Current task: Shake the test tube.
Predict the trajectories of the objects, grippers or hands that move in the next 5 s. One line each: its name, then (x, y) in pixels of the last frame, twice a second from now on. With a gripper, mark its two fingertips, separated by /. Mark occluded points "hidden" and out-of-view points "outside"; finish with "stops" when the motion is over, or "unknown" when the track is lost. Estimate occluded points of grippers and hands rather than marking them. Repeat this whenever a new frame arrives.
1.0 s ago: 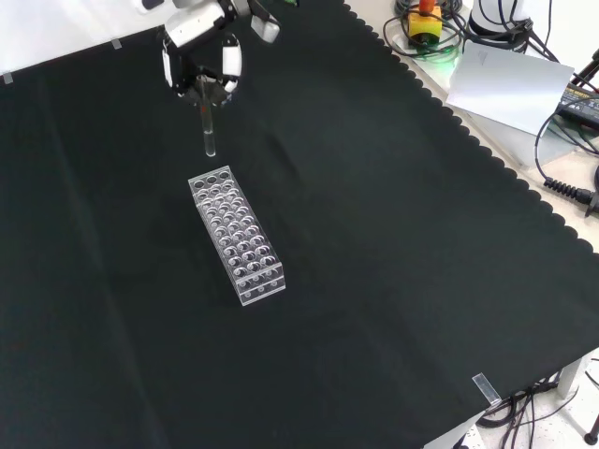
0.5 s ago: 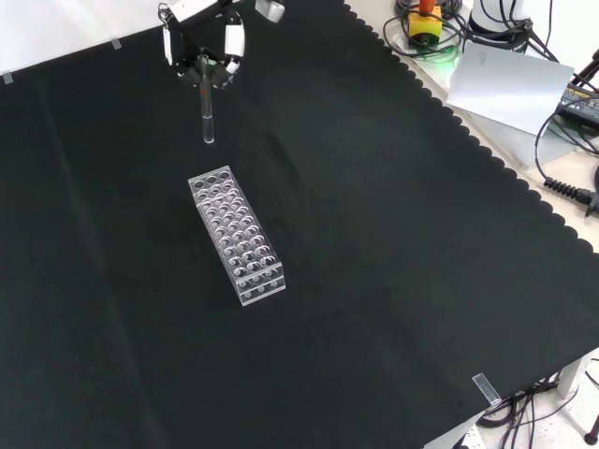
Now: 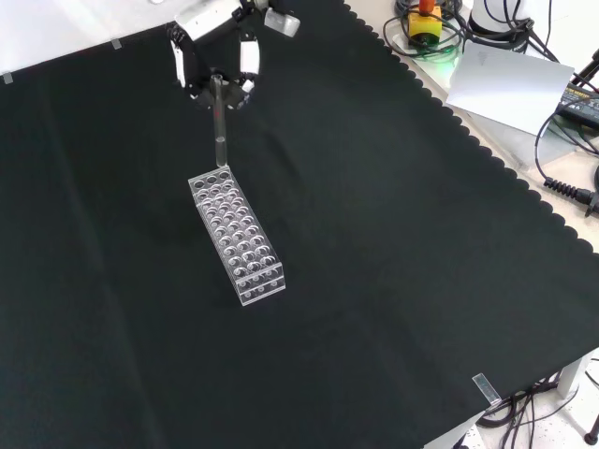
clear glass test tube: (219, 121) (237, 145) (223, 121) (206, 75) (199, 58) (210, 94) (220, 121) (216, 111) (204, 77) (203, 71) (220, 110)
robot gripper: (210, 102)/(226, 98) (227, 125)/(244, 121) (213, 102)/(230, 98) (198, 58)/(214, 54) (190, 42)/(206, 38) (201, 78)/(217, 74) (210, 105)/(227, 101) (207, 95)/(223, 91) (195, 61)/(211, 58) (195, 55)/(211, 52) (210, 95)/(227, 91)

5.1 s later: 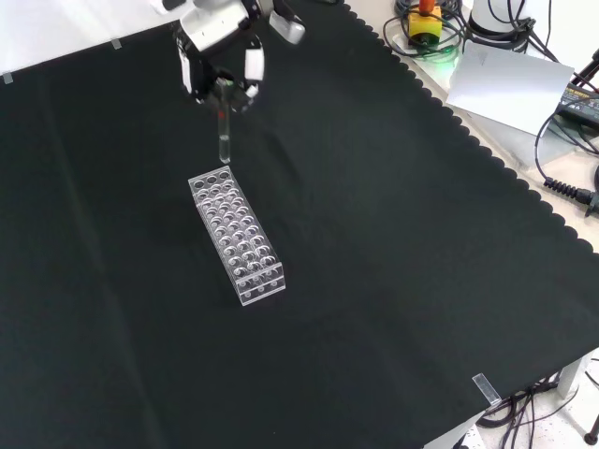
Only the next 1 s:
clear glass test tube: (224, 121) (248, 158) (231, 138)
robot gripper: (214, 105)/(231, 101) (239, 141)/(256, 137) (223, 123)/(240, 119)

